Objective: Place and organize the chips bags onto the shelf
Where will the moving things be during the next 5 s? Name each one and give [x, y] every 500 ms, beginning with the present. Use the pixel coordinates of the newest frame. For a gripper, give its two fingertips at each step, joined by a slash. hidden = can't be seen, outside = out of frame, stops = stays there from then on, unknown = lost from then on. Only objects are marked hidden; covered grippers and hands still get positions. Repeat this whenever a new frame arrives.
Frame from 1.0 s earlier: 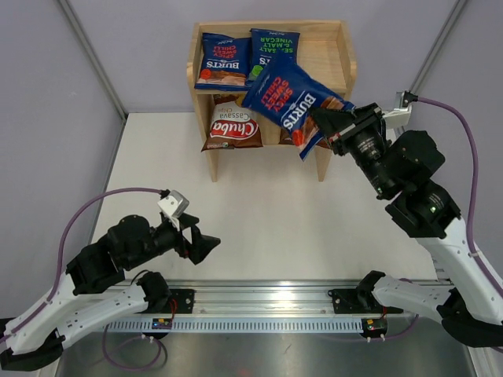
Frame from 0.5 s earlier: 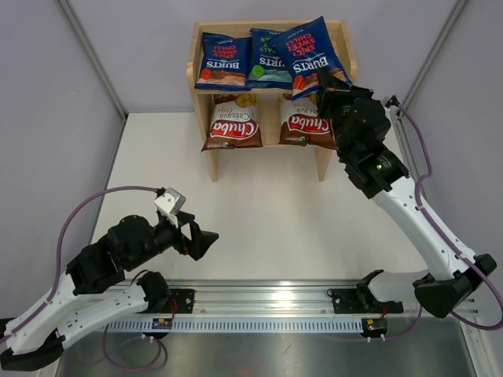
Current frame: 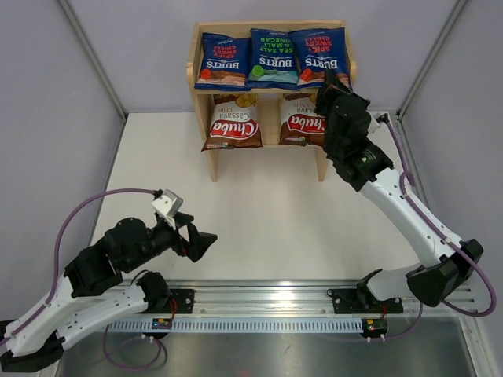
robot's left gripper: [194, 218]/[217, 235] [194, 218]/[216, 236] [192, 218]/[214, 236] [191, 219]/[213, 237] [190, 219]/[211, 237] [191, 219]/[212, 237] [192, 219]/[213, 237] [192, 219]/[213, 237] [153, 209]/[183, 208] [120, 207]/[151, 195] [129, 206]/[160, 201]
robot's right gripper: [329, 71]/[329, 71] [331, 66]/[331, 66] [323, 68]/[323, 68] [334, 56]/[325, 75] [337, 60]/[328, 84] [333, 74]/[331, 78] [330, 73]/[330, 73] [334, 66]/[328, 80] [356, 67]/[352, 100] [354, 143]/[383, 152] [364, 186]/[396, 188]

